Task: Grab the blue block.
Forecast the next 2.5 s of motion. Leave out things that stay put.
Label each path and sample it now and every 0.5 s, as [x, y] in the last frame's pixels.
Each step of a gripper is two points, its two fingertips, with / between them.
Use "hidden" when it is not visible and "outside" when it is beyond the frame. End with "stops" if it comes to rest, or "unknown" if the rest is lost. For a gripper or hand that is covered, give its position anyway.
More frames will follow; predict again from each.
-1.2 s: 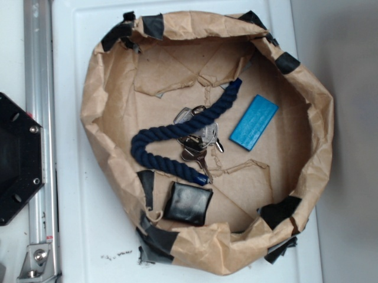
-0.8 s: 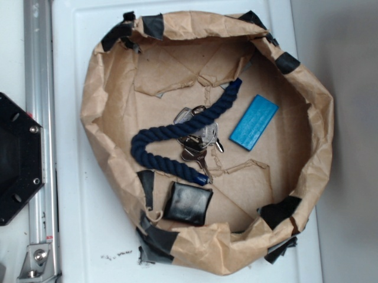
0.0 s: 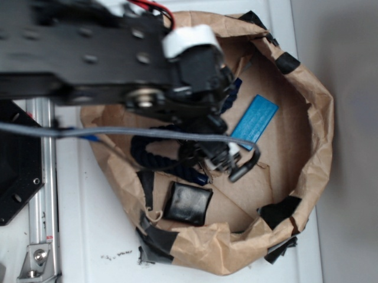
blue rectangular block: [254, 122] [254, 122] [256, 124] [237, 139] [206, 145] [180, 131]
dark blue rope: [180, 136] [181, 135] [185, 131] [180, 133] [168, 137] [151, 138]
bunch of metal keys: [198, 138] [198, 138] [199, 139] [190, 138] [172, 132] [152, 124]
black square pouch: [188, 203] [188, 203] [189, 203] [189, 203] [181, 206] [167, 212]
black robot gripper: [206, 147]/[186, 100] [246, 151]/[230, 101] [269, 142]/[245, 111] [252, 147]/[224, 130] [221, 152]/[191, 136] [197, 140]/[164, 122]

